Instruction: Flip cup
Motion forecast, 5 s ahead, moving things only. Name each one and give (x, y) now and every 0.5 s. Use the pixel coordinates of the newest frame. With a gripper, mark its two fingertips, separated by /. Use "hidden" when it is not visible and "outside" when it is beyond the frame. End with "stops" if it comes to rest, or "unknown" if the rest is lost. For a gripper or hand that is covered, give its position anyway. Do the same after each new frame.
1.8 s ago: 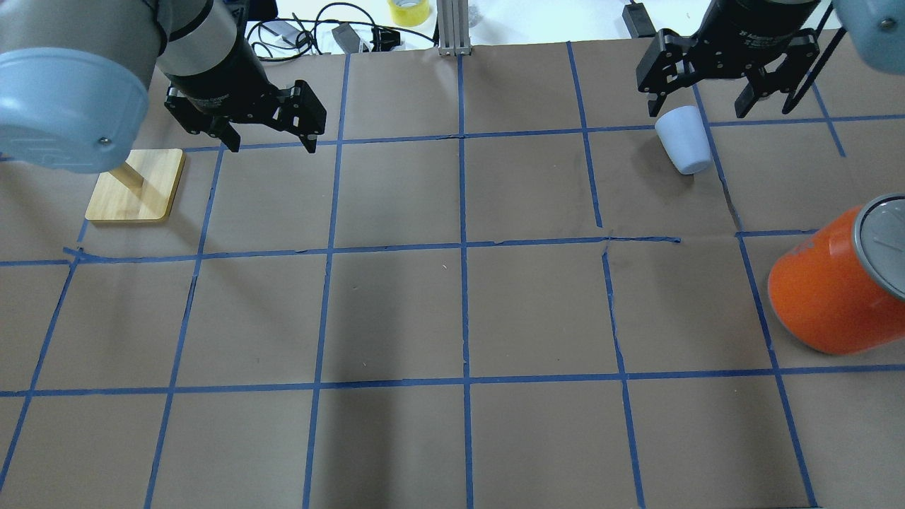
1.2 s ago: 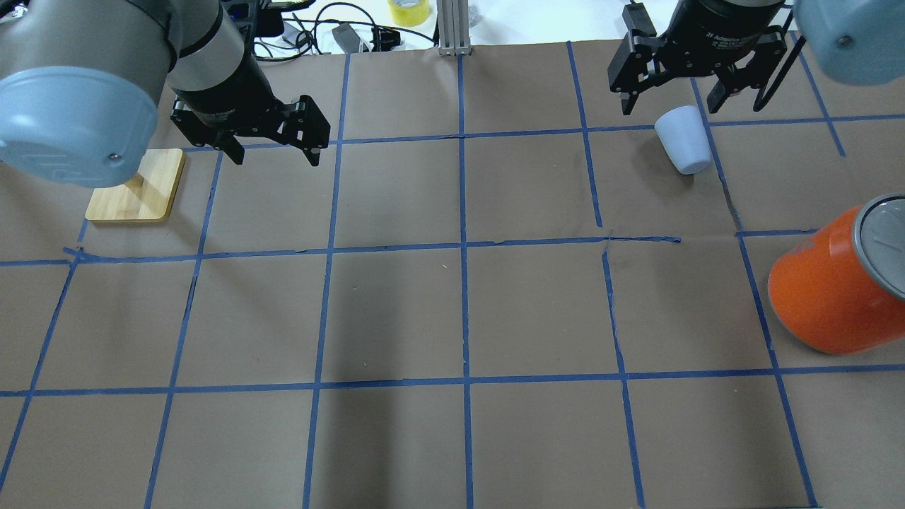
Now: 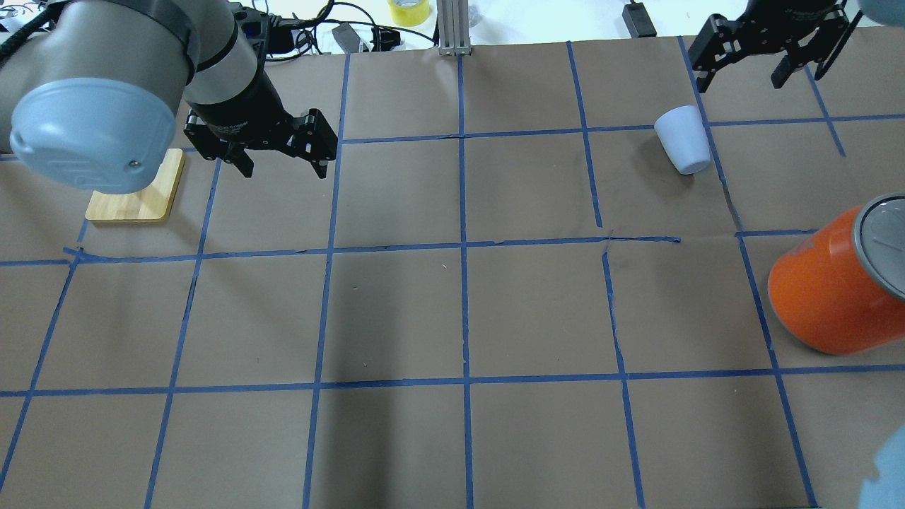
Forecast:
pale blue cup: (684, 140) (684, 140) (684, 140) (684, 140) (684, 140) (684, 140) (684, 140) (686, 140) (687, 136) (686, 132) (627, 135)
robot's right gripper: (703, 86)/(772, 82) (698, 95)/(753, 87) (684, 121)/(731, 107) (678, 129)/(720, 116) (671, 131)/(715, 118) (667, 136)/(709, 123) (664, 140)/(706, 128) (669, 140)/(695, 133) (675, 138)/(691, 134) (668, 131)/(684, 127) (612, 135)/(628, 129)

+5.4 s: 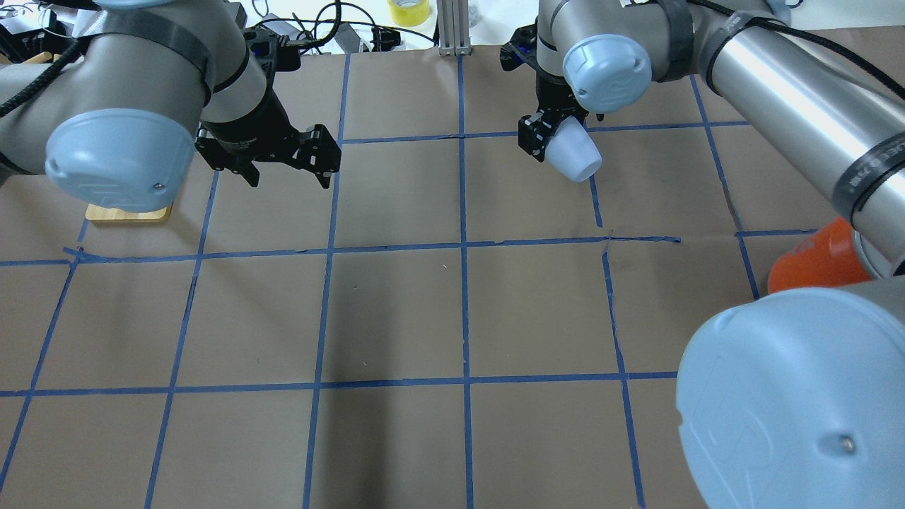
pale blue cup: (568, 146) (534, 155) (498, 165) (476, 173) (445, 194) (430, 209) (428, 221) (421, 222) (413, 224) stops
robot's left gripper: (260, 181)/(325, 182) (259, 183)/(324, 184) (259, 184)/(324, 185) (253, 181)/(318, 184) (237, 184)/(304, 189) (229, 187)/(296, 192) stops
robot's right gripper: (552, 153)/(566, 143) (503, 173)/(514, 161) (480, 171)/(487, 156) (456, 187)/(457, 171) (429, 211)/(429, 195) (419, 225)/(419, 209) (418, 234)/(418, 219) (410, 238)/(411, 214) (409, 241)/(410, 212) (406, 231)/(408, 201) (417, 186)/(422, 148)

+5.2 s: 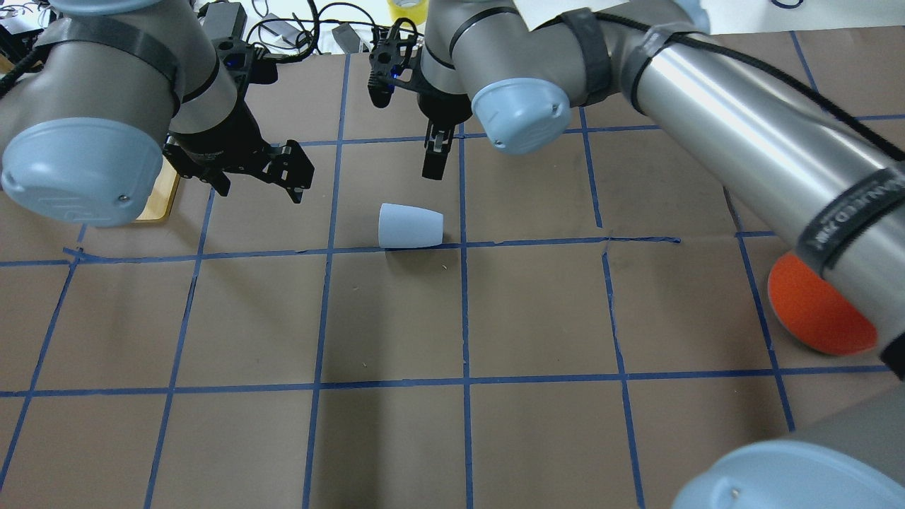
robot's left gripper: (231, 191)/(297, 196) (231, 192)/(298, 197) (234, 192)/(300, 198) (252, 189)/(316, 192) (263, 177)/(324, 178) (293, 184)/(341, 179) (342, 204)/(379, 196) (364, 216)/(397, 206) (377, 228)/(408, 216) (394, 224)/(419, 210) (412, 213)/(421, 208)
robot's right gripper: (436, 171)/(445, 131) (506, 122)/(542, 81) (596, 101)/(654, 66) (623, 87)/(700, 75) (626, 81)/(706, 80) (625, 86)/(705, 86) (625, 88)/(705, 86) (624, 92)/(705, 90) (628, 100)/(710, 96) (628, 103)/(711, 99) (627, 108)/(709, 103)

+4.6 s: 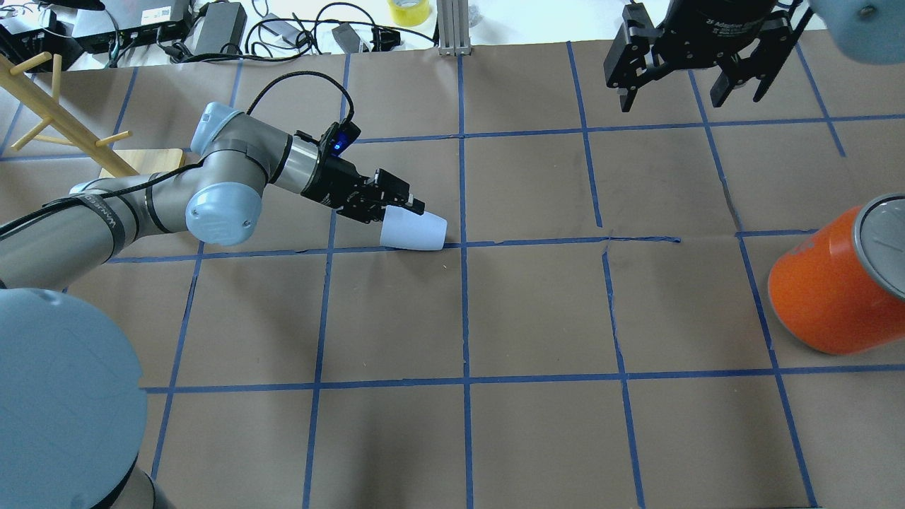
pale blue cup: (413, 229) (415, 222) (413, 214) (354, 185) (265, 161) (259, 164) (266, 173) (272, 177) (278, 179) stops
robot's left gripper: (399, 222)/(422, 209) (415, 211)/(418, 210) (407, 195)/(409, 194) (334, 164)/(336, 164) (279, 152)/(281, 152) (275, 154)/(277, 155) (282, 165)/(284, 165) (288, 170)/(290, 170) (291, 172)/(294, 173) (264, 142)/(301, 148) (233, 114)/(295, 119)

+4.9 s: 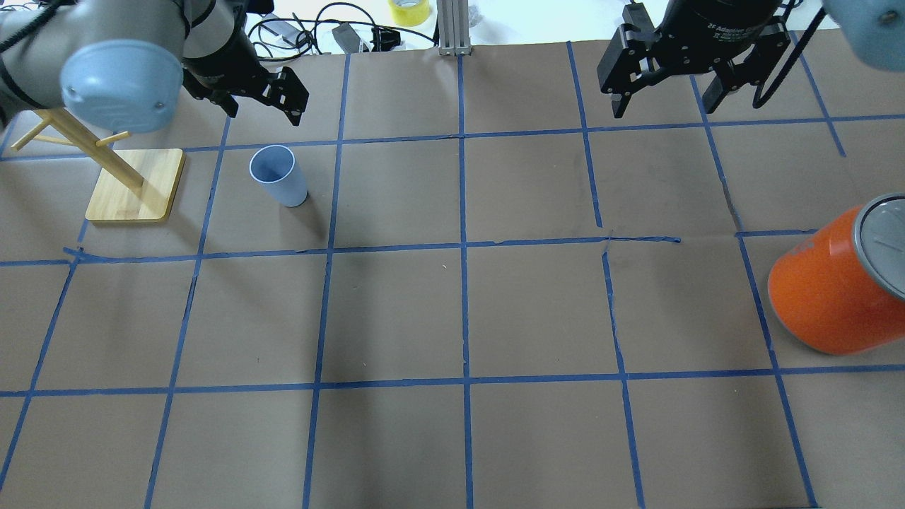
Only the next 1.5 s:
robot's left gripper: (237, 113)/(295, 119) (206, 133)/(281, 138) (200, 144)/(278, 148) (206, 149)/(283, 150)
robot's right gripper: (620, 111)/(702, 107) (618, 110)/(700, 107) (606, 113)/(686, 112) (605, 111)/(683, 110)

